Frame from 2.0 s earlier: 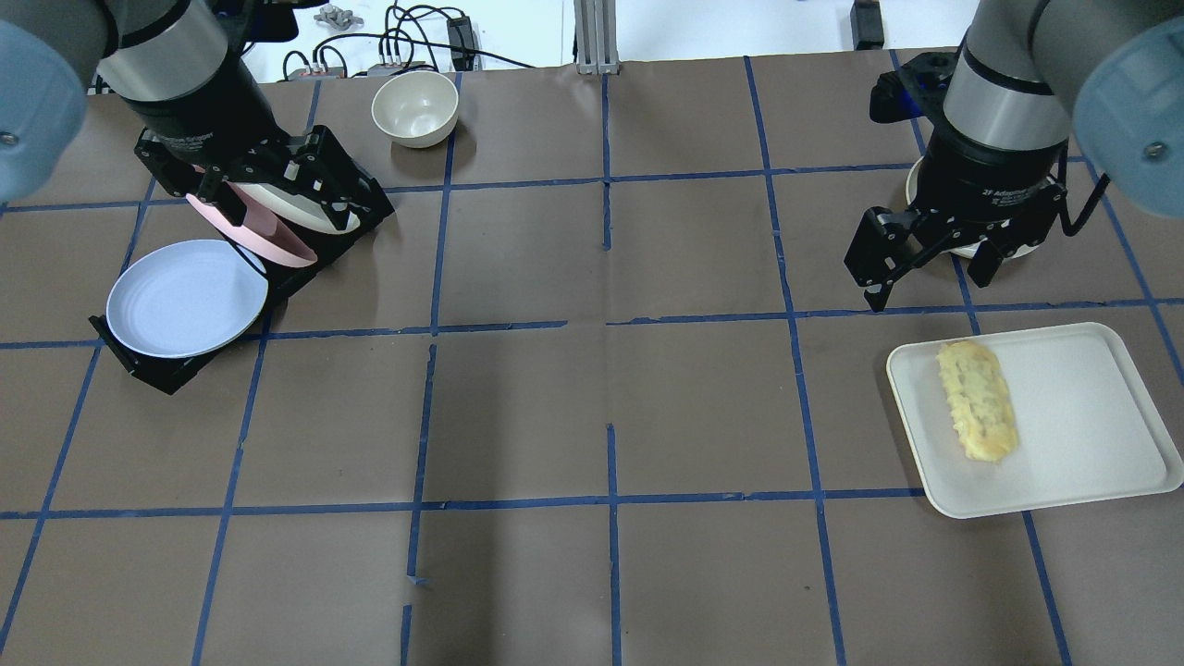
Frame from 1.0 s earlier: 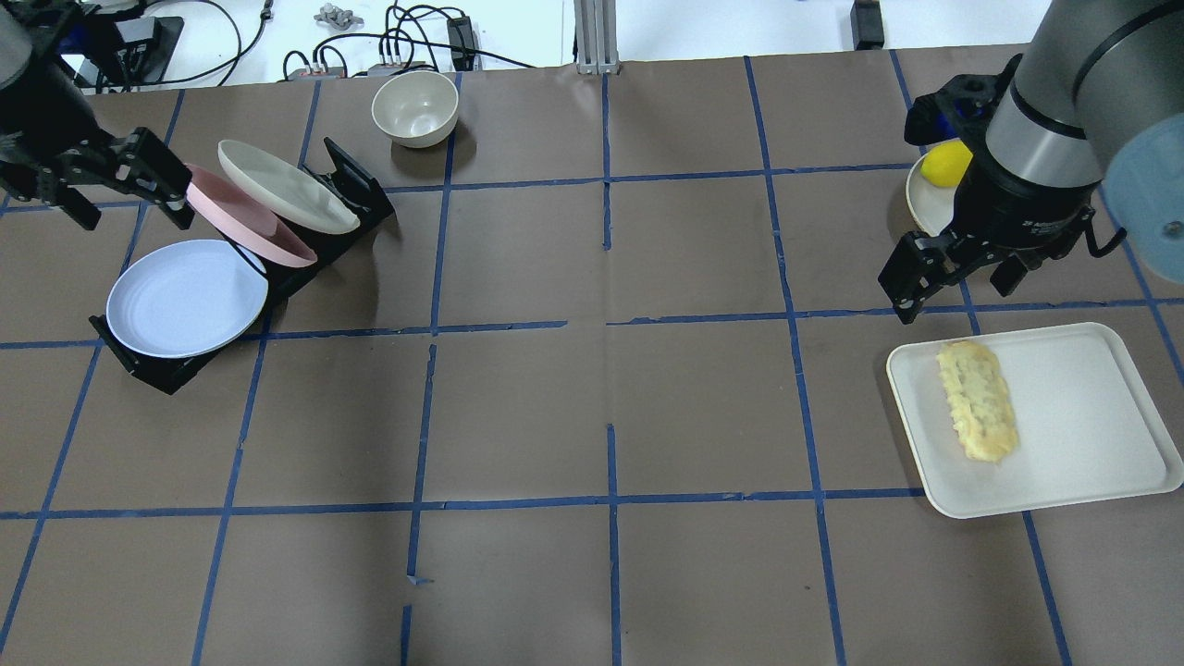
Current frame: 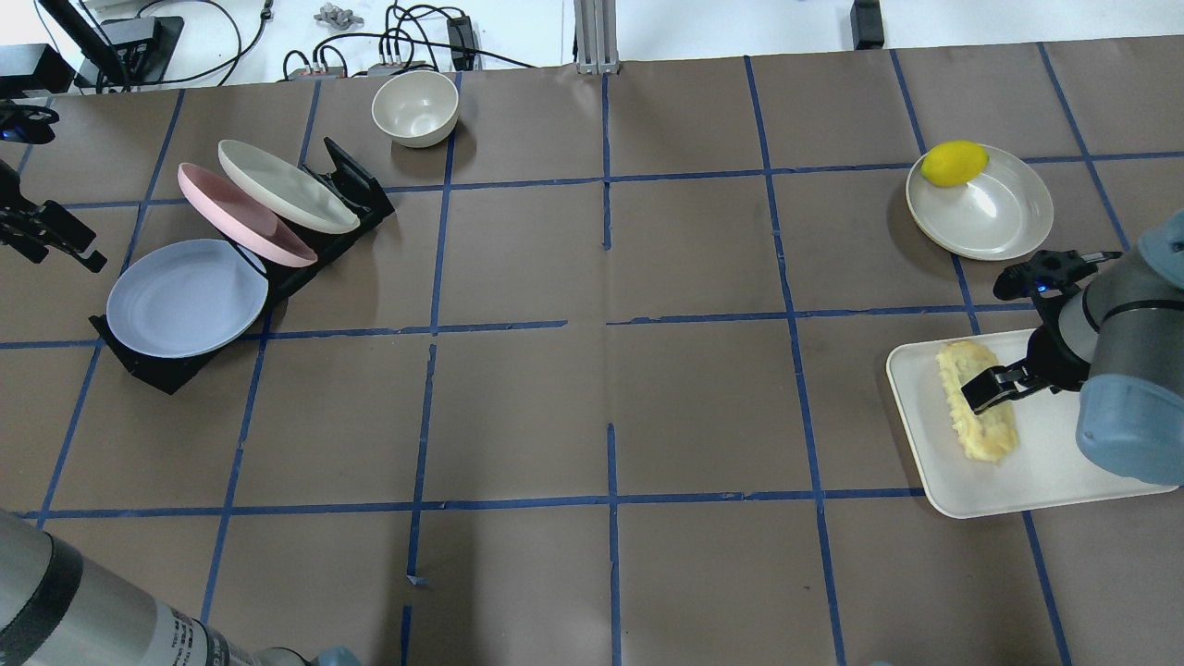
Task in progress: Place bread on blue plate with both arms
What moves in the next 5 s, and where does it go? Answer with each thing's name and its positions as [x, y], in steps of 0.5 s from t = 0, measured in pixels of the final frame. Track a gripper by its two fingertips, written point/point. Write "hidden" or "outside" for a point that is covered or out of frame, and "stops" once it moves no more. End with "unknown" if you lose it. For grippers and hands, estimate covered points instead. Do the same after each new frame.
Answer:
blue plate: [187, 298] [187, 298] [176, 296] [157, 293] [138, 290] [125, 307] [202, 321] [359, 322] [517, 323] [585, 326] [601, 329]
yellow bread: [977, 400] [971, 399] [975, 383] [987, 356] [1000, 329] [988, 309] [963, 307] [936, 316] [909, 326] [847, 327] [763, 324]
robot's left gripper: [45, 259]/[99, 267] [97, 295]/[139, 298] [112, 300]/[138, 302] [105, 276]/[107, 276] [82, 265]/[85, 265] [24, 277]/[27, 277] [128, 293]/[132, 294] [335, 292]/[338, 293] [469, 306]/[472, 306] [537, 307]/[540, 308] [531, 298]/[548, 299]
robot's right gripper: [975, 403]/[1047, 385] [950, 406]/[1015, 390] [948, 405]/[1004, 392] [983, 373]/[996, 370] [1003, 341]/[1011, 340] [979, 303]/[988, 302] [941, 300]/[951, 299] [895, 307]/[905, 306] [891, 313]/[902, 312] [888, 321]/[898, 320] [789, 326]/[799, 325]

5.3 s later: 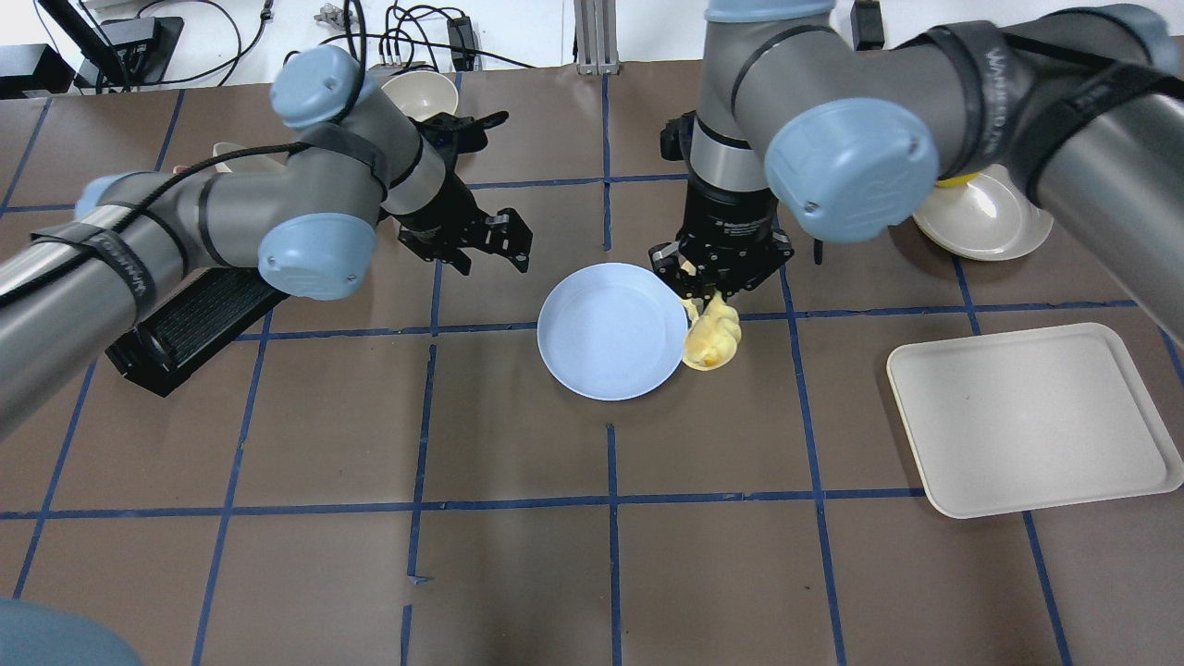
yellow bread: [707, 322] [682, 324] [657, 326] [635, 327] [637, 323] stops
robot's left gripper: [470, 268]/[520, 265] [348, 259]/[423, 254] [271, 251]/[360, 251] [241, 220]/[336, 220] [233, 199]/[329, 198] [241, 208]/[336, 204] [242, 213]/[336, 209] [241, 211]/[335, 207] [243, 211]/[337, 207] [244, 209]/[338, 205] [239, 202]/[335, 198]
robot's right gripper: [704, 313]/[713, 312] [621, 295]/[629, 294] [614, 322]/[627, 320] [588, 309]/[649, 300] [588, 266]/[657, 255] [639, 229]/[712, 220] [762, 189]/[848, 184] [837, 184]/[937, 184] [834, 189]/[935, 189] [832, 197]/[933, 197] [833, 201]/[934, 201]

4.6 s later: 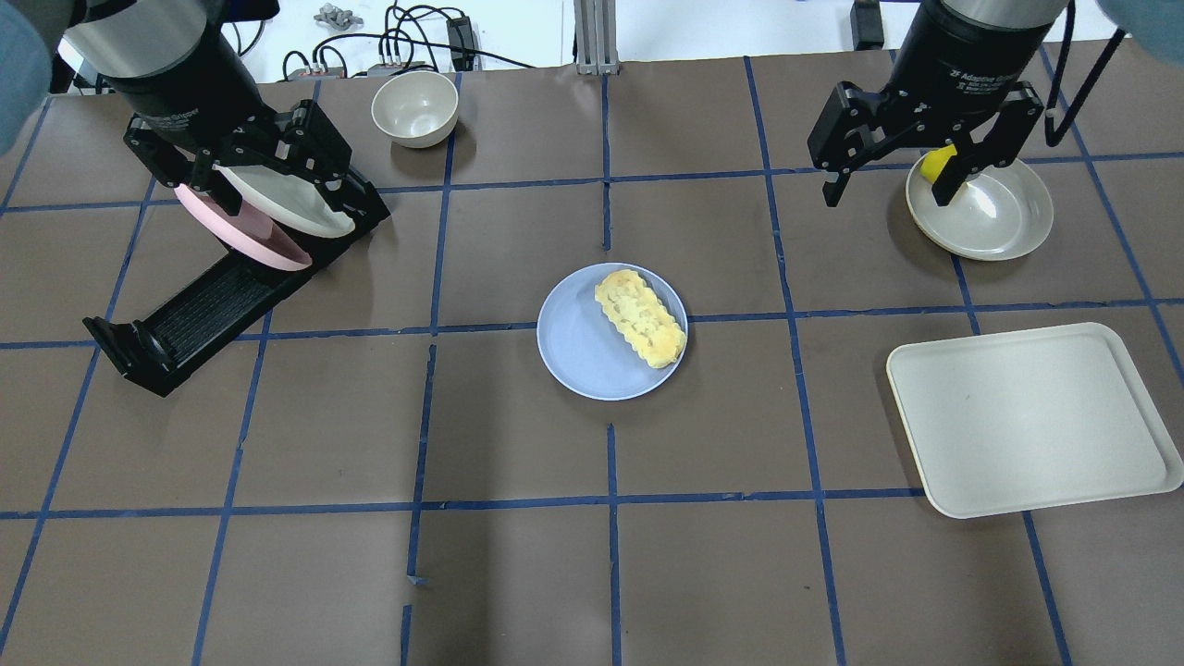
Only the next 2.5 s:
robot's right gripper: [832, 199]/[933, 199] [833, 201]/[934, 201] [832, 203]/[932, 203] [836, 213]/[935, 214] [834, 219]/[933, 219] [795, 232]/[892, 229]

